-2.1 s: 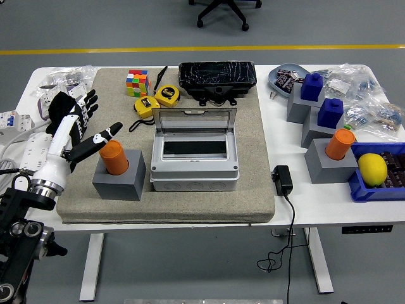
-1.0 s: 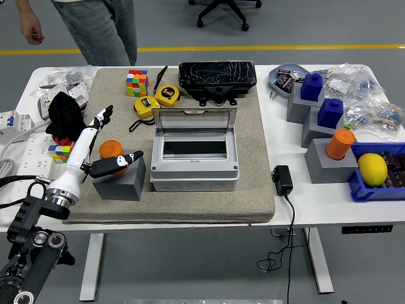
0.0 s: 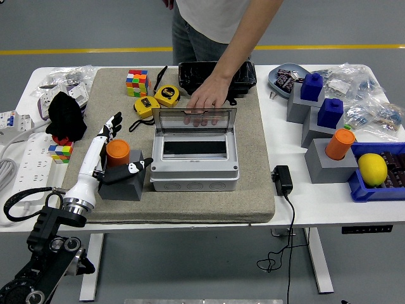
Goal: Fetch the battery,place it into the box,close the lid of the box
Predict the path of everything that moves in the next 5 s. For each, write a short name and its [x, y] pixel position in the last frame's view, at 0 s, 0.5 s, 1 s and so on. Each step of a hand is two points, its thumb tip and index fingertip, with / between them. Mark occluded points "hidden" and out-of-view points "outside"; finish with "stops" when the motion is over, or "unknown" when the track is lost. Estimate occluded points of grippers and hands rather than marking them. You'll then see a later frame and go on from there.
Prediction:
orange cylindrical battery: [119, 156] [121, 156] [123, 155] [122, 156] [121, 159] [119, 159] [114, 158] [106, 155] [107, 148] [124, 137] [151, 131]
left robot hand: [152, 160]/[120, 113] [154, 160]/[123, 117] [156, 158]/[139, 124] [156, 158]/[139, 133] [155, 157]/[139, 143] [153, 157]/[135, 148] [149, 152]/[129, 144] [141, 142]/[121, 138] [142, 131]/[122, 131] [161, 127]/[142, 125] [189, 136]/[173, 124]
human hand on the right: [215, 122]/[204, 124] [221, 122]/[204, 124] stops
human hand on the left: [172, 5]/[170, 9] [184, 15]/[179, 19] [177, 23]/[172, 26] [177, 25]/[171, 28] [176, 25]/[171, 27] [175, 26]/[169, 28] stops

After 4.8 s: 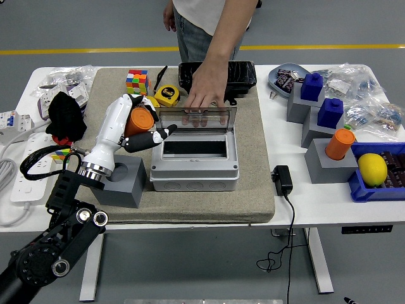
orange cylindrical battery: [136, 127] [175, 139] [201, 153] [196, 148] [190, 145] [190, 143] [189, 142] [188, 140] [188, 143] [190, 151] [191, 154]
left robot hand: [176, 127]/[158, 119] [209, 151]/[196, 131] [237, 168]/[222, 135] [228, 163]/[217, 130] [229, 160]/[211, 131] [231, 152]/[209, 129] [231, 149]/[208, 127] [230, 148]/[207, 124] [230, 148]/[208, 128] [231, 147]/[215, 128] [237, 144]/[225, 113]

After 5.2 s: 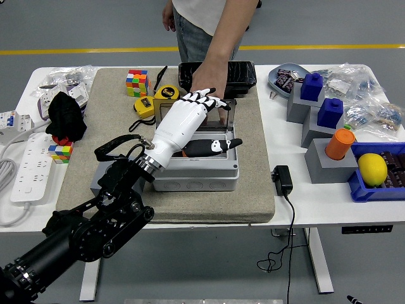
transparent hinged box lid: [194, 115] [194, 115] [194, 115] [194, 116] [194, 116] [194, 117] [194, 121] [194, 128] [194, 144] stops
left robot hand: [241, 141]/[230, 108] [252, 128]/[235, 88] [246, 115]/[223, 75] [239, 128]/[214, 94] [250, 129]/[224, 94] [249, 127]/[222, 95] [241, 140]/[217, 109] [249, 153]/[227, 120] [252, 175]/[231, 144] [244, 127]/[220, 100] [178, 60]/[183, 40]
human hand on the right: [223, 122]/[204, 125] [223, 122]/[204, 125] [223, 122]/[204, 125] [223, 122]/[204, 124] [223, 122]/[204, 124] [223, 122]/[204, 124] [222, 122]/[204, 123] [223, 122]/[204, 123] [223, 123]/[203, 124] [223, 123]/[203, 124] [177, 85]/[166, 89]

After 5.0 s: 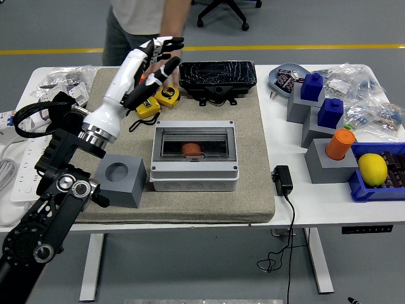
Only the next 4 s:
left robot hand: [178, 60]/[183, 40] [28, 40]/[65, 29] [63, 87]/[79, 96] [80, 103]/[71, 105] [65, 96]/[82, 97] [56, 94]/[76, 95] [49, 93]/[71, 95] [42, 92]/[65, 96] [44, 92]/[64, 98]
right robot hand: [349, 298]/[380, 303] [348, 300]/[379, 303] [349, 299]/[380, 303] [347, 301]/[378, 303] [346, 292]/[377, 303] stops

